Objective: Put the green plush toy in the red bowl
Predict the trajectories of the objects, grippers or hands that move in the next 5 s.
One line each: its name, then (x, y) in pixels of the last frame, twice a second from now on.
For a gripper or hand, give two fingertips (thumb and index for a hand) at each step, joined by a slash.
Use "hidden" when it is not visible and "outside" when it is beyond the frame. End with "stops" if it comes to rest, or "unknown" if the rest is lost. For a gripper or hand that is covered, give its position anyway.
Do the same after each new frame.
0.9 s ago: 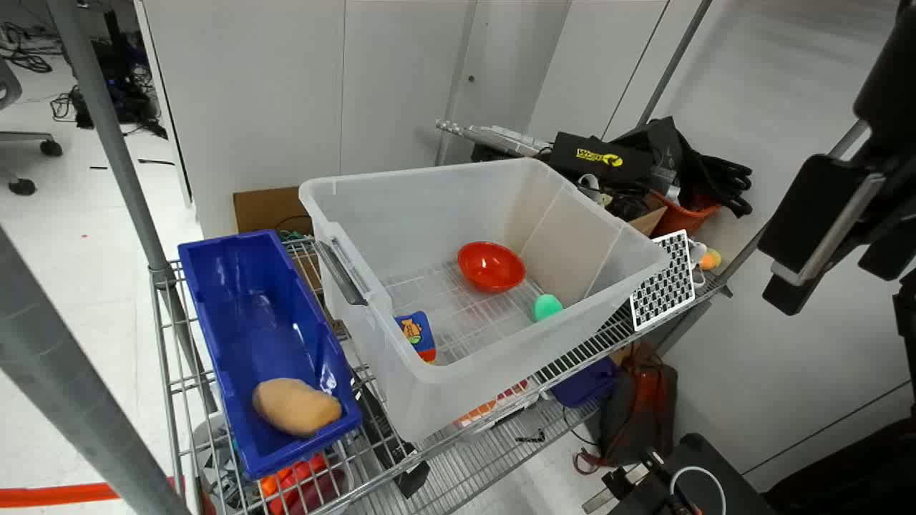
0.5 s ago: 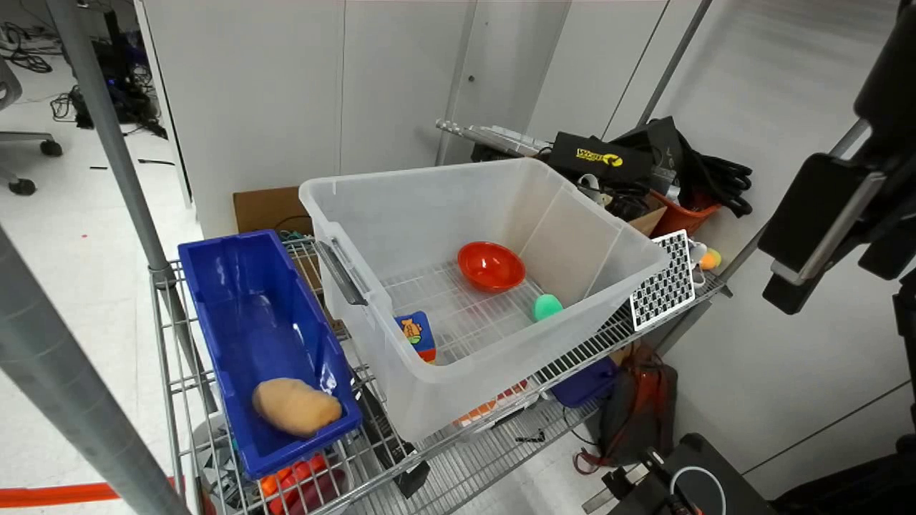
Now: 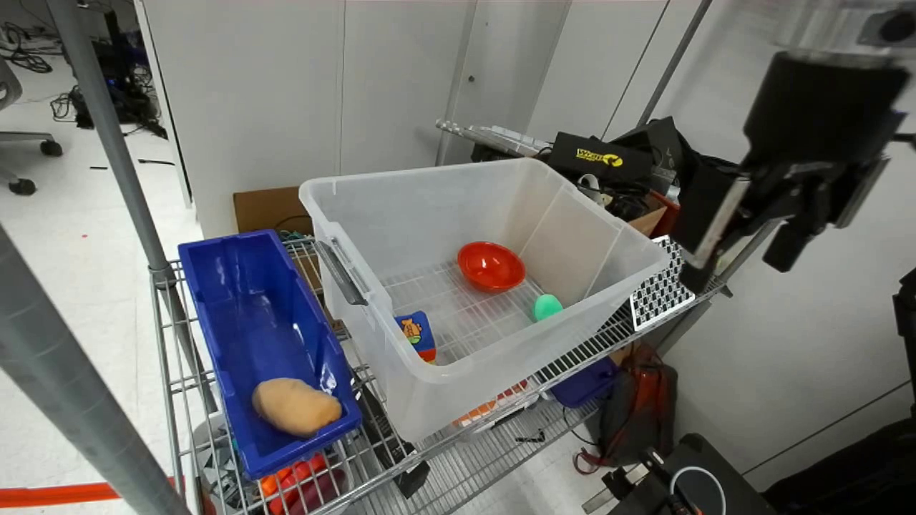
green plush toy: (547, 308) (547, 308) (547, 308) (547, 308) (547, 308) (547, 308) (547, 308) (544, 294) (541, 275) (537, 256) (528, 258)
human hand: outside outside (852, 328)/(813, 309) (863, 383)/(822, 366) outside outside outside outside outside (734, 366)/(711, 353) (708, 375)/(692, 367)
gripper: (774, 264)/(695, 283) (635, 212)/(570, 211) (576, 209)/(523, 206) (569, 274)/(522, 280) (572, 280)/(530, 296) (576, 283)/(540, 302) (570, 307)/(546, 321) (557, 324)/(551, 327) (561, 287)/(559, 288) (550, 260)/(548, 261) (537, 267)/(535, 267)

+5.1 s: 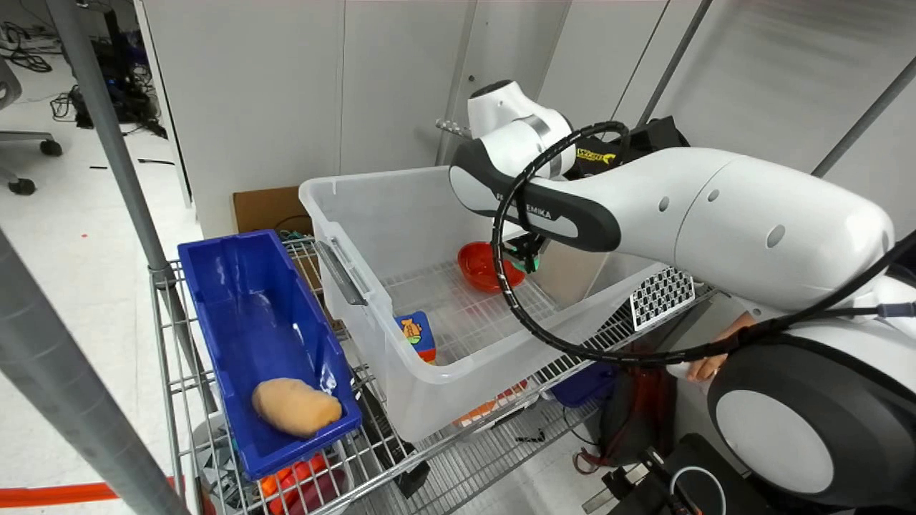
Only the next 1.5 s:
green plush toy: (525, 259) (514, 264) (503, 269) (494, 273)
human hand: (700, 378)/(687, 370) (707, 369)/(692, 361) (713, 361)/(697, 351) (719, 355)/(701, 343)
gripper: (533, 268)/(531, 269) (521, 267)/(519, 267) (512, 261)/(508, 263) (521, 265)/(495, 273)

